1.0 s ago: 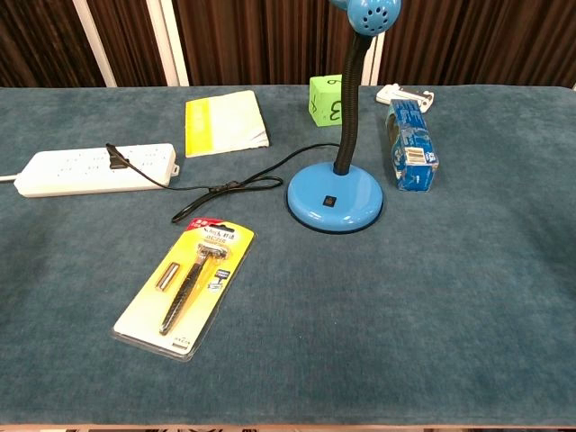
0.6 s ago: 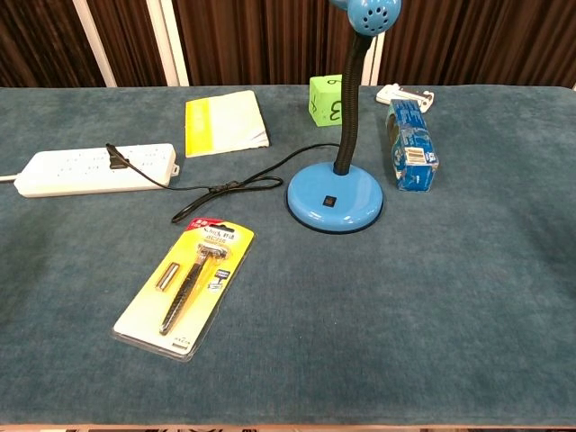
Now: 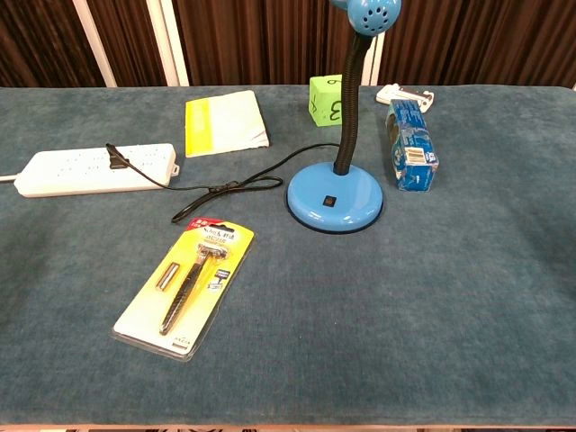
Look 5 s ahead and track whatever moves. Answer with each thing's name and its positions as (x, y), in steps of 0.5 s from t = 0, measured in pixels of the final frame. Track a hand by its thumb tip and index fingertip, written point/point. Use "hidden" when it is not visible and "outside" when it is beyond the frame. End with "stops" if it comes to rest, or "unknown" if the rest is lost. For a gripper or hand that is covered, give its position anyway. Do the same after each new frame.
right robot hand: outside outside (551, 161)/(494, 116) (451, 183)/(398, 153) (393, 200)/(350, 180) (374, 211)/(335, 192) (364, 215)/(328, 202) (368, 221)/(328, 203) (367, 227)/(327, 204) (376, 183)/(337, 164) (520, 191)/(476, 124)

